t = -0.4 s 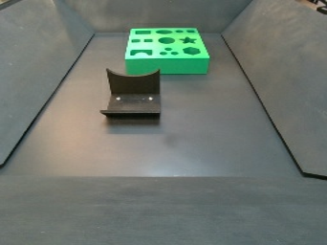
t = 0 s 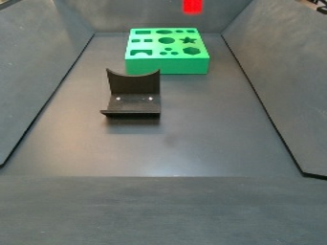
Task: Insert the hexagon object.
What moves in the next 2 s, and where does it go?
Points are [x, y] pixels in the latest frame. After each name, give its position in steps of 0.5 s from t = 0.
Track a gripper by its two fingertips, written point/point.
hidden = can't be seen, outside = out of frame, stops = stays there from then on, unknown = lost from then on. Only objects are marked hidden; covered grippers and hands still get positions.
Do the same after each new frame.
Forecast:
red hexagonal peg: [193, 2] [194, 17] [191, 32] [196, 32] [192, 34]
robot gripper: outside [184, 6]/[204, 6] [182, 21]/[202, 21] [188, 21]/[207, 21] [183, 25]/[202, 25]

